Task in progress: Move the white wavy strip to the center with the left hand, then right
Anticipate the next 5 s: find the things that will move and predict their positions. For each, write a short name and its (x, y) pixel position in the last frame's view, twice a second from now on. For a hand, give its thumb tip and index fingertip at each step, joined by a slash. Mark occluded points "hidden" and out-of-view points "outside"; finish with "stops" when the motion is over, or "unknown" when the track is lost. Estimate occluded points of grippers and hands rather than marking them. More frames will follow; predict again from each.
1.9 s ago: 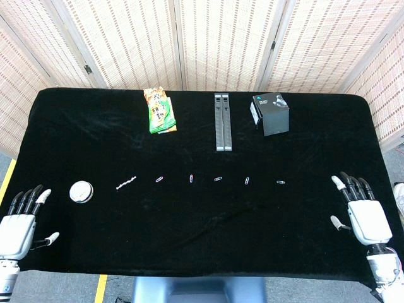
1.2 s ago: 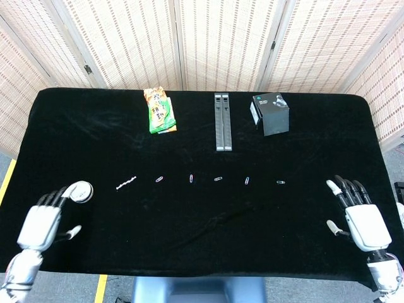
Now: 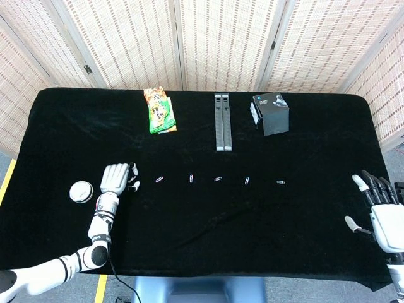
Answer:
white wavy strip: (126, 183) (126, 183) (126, 183) (123, 178) (153, 177) (168, 176) (170, 176) (186, 175) (197, 175) (204, 177) (212, 191)
left robot hand: (139, 182)/(137, 174) (134, 182)/(132, 174) (132, 181)/(131, 178) (129, 176)/(128, 173) (160, 176)/(159, 172) (175, 175)/(174, 171) (177, 175)/(176, 171) (194, 175)/(193, 171) (204, 175)/(204, 171) (211, 177)/(211, 174) (219, 192)/(219, 188)
right robot hand: (346, 217)/(353, 175) (345, 215)/(353, 175) (346, 215)/(353, 174) (343, 216)/(350, 175) (347, 219)/(353, 178) (353, 220)/(362, 179) (356, 220)/(366, 179) (358, 221)/(368, 180) (374, 226)/(389, 185) (374, 227)/(389, 186) (367, 229)/(380, 187)

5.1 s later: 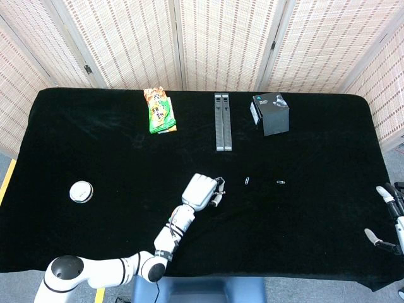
white wavy strip: (213, 194) (223, 212) (225, 211) (225, 208) (225, 208) (225, 208) (224, 207) (223, 206) (223, 204) (223, 203) (226, 201)
left robot hand: (221, 195)/(221, 191) (231, 213)/(231, 210) (231, 218)/(235, 204) (226, 225)/(240, 188) (137, 208)/(138, 167) (70, 203)/(57, 169) (41, 207)/(22, 175) (26, 208)/(8, 177) (28, 206)/(11, 175) stops
right robot hand: (365, 229)/(377, 187) (374, 234)/(389, 191) (379, 235)/(395, 192) (373, 234)/(386, 191) (329, 227)/(324, 196) (264, 214)/(254, 199) (237, 210)/(229, 201) (225, 207)/(221, 203) (227, 204)/(224, 199) (227, 202)/(225, 198) (230, 201)/(227, 198)

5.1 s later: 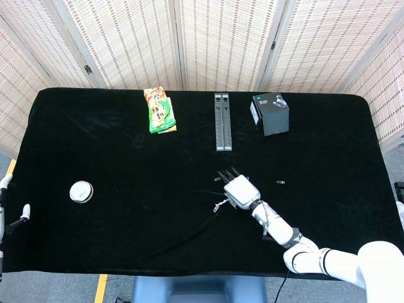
white wavy strip: (226, 201) (227, 201) (236, 192) (250, 182) (258, 179) (256, 178) (256, 176) (268, 193) (283, 214) (278, 213) (273, 211)
small paper clip: (216, 208) (218, 208) (227, 200) (241, 189) (249, 185) (247, 185) (246, 183) (256, 200) (271, 221) (267, 221) (263, 218)
small paper clip: (216, 208) (219, 208) (228, 199) (243, 189) (250, 185) (249, 184) (248, 182) (259, 200) (273, 221) (270, 220) (266, 219)
small paper clip: (247, 181) hidden hidden (247, 181) (247, 181) (247, 180) (247, 178) (258, 194) (273, 215) (269, 219) (265, 218)
left robot hand: (27, 205)/(11, 175) (25, 206)/(7, 175) (26, 207)/(9, 176) (28, 208)/(12, 177) (29, 207)/(14, 177) (27, 206)/(12, 176) (25, 205)/(9, 175) (29, 209)/(13, 179) (33, 214)/(18, 183) (32, 213)/(18, 183) (36, 217)/(23, 185)
right robot hand: (230, 201)/(228, 198) (231, 200)/(229, 197) (240, 191)/(239, 188) (255, 181)/(253, 178) (263, 179)/(261, 176) (261, 178)/(259, 174) (261, 175)/(259, 172) (272, 194)/(270, 190) (287, 215)/(285, 212) (285, 213)/(282, 204) (295, 211)/(284, 177)
human hand on the right: outside outside outside outside outside outside outside (15, 145)/(24, 140) (54, 113)/(73, 100) (39, 103)/(54, 95) (9, 119)/(14, 117)

